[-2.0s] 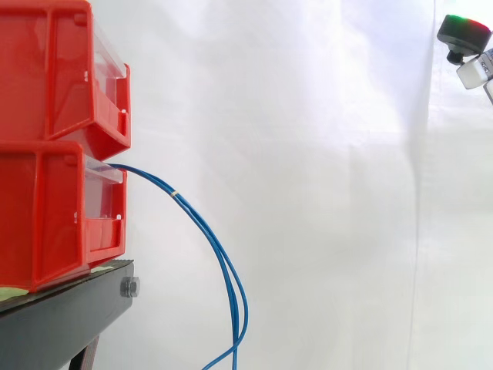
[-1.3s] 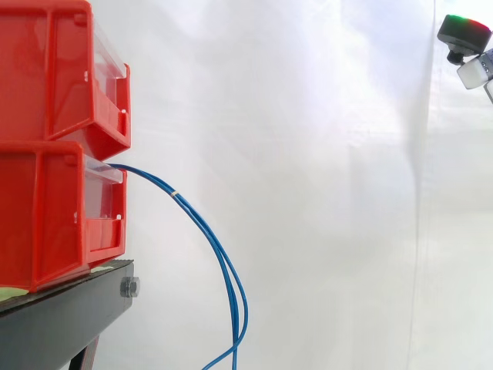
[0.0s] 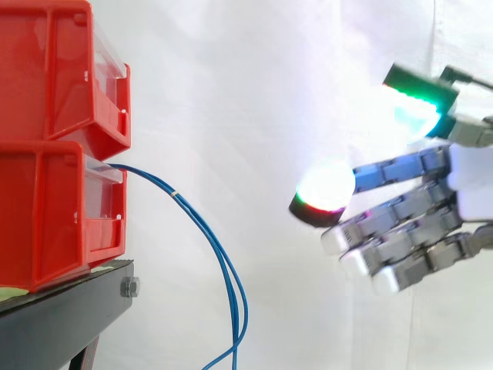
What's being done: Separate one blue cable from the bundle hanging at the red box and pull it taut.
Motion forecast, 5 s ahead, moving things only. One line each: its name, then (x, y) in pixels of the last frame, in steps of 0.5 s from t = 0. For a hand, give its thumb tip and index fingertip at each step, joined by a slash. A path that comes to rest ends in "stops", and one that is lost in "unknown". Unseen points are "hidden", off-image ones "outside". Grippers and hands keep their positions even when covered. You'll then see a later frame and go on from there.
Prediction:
single blue cable: (216, 244) (216, 244) (216, 244) (216, 244) (217, 244) (224, 239) (233, 233) (249, 225) (238, 226) (227, 236) (223, 238)
blue cable bundle: (216, 245) (216, 245) (216, 245) (216, 245) (219, 245) (228, 244) (238, 242) (250, 234) (241, 237) (230, 243) (225, 244)
five-fingered robot hand: (399, 110)/(322, 189) (362, 123)/(290, 197) (320, 197)/(258, 268) (271, 248)/(202, 325) (265, 224)/(183, 312) (273, 183)/(182, 272) (279, 149)/(182, 234) (277, 136)/(185, 212) (264, 162)/(185, 225) (250, 183)/(185, 252) (246, 181)/(184, 250)

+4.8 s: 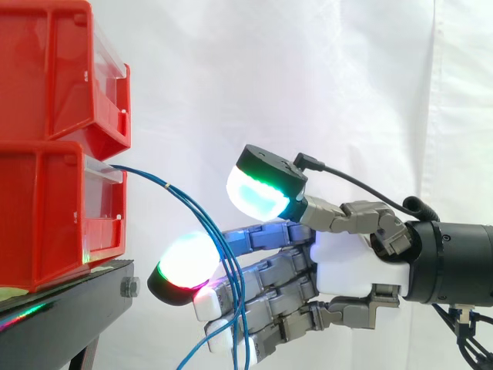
single blue cable: (221, 238) (225, 237) (256, 219) (268, 205) (273, 203) (270, 205) (271, 203) (277, 199) (290, 190) stops
blue cable bundle: (223, 244) (227, 244) (260, 227) (275, 214) (278, 212) (275, 215) (276, 216) (275, 214) (298, 200) (288, 202) (272, 206)
five-fingered robot hand: (246, 191)/(186, 262) (246, 166)/(181, 231) (250, 144)/(187, 200) (253, 148)/(202, 193) (251, 143)/(210, 193) (251, 156)/(213, 193) (260, 160)/(218, 191) (271, 165)/(225, 190) (265, 136)/(235, 180) (271, 146)/(237, 182) (271, 136)/(236, 183)

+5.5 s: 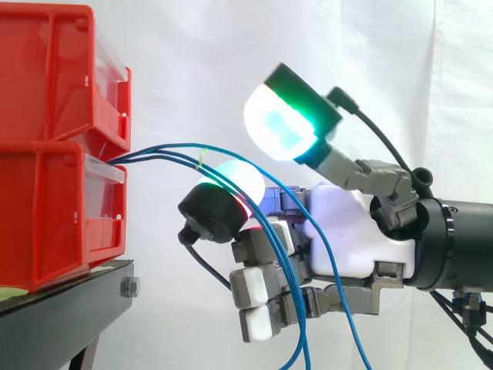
single blue cable: (288, 191) (289, 192) (287, 194) (281, 201) (278, 203) (274, 205) (276, 206) (278, 207) (276, 210) (275, 212) (277, 215)
blue cable bundle: (256, 212) (257, 212) (254, 214) (243, 222) (240, 224) (237, 226) (238, 228) (239, 229) (221, 235) (206, 240) (204, 241)
five-fingered robot hand: (268, 121)/(235, 183) (263, 130)/(235, 183) (256, 139)/(233, 185) (247, 146)/(226, 189) (251, 150)/(225, 191) (254, 155)/(224, 193) (256, 154)/(225, 195) (257, 152)/(226, 197) (257, 161)/(229, 204) (258, 169)/(231, 211) (259, 174)/(233, 216)

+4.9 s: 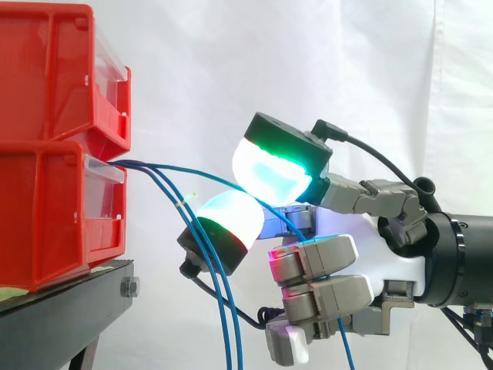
single blue cable: (276, 214) (280, 221) (285, 219) (290, 217) (294, 215) (294, 211) (304, 206) (316, 200) (327, 194) stops
blue cable bundle: (205, 240) (203, 244) (201, 245) (198, 247) stops
five-fingered robot hand: (260, 172)/(233, 214) (258, 182)/(236, 224) (264, 182)/(243, 224) (271, 183)/(250, 224) (277, 183)/(257, 224) (275, 178)/(255, 220) (301, 178)/(279, 219) (333, 180)/(310, 220) (365, 182)/(340, 220) stops

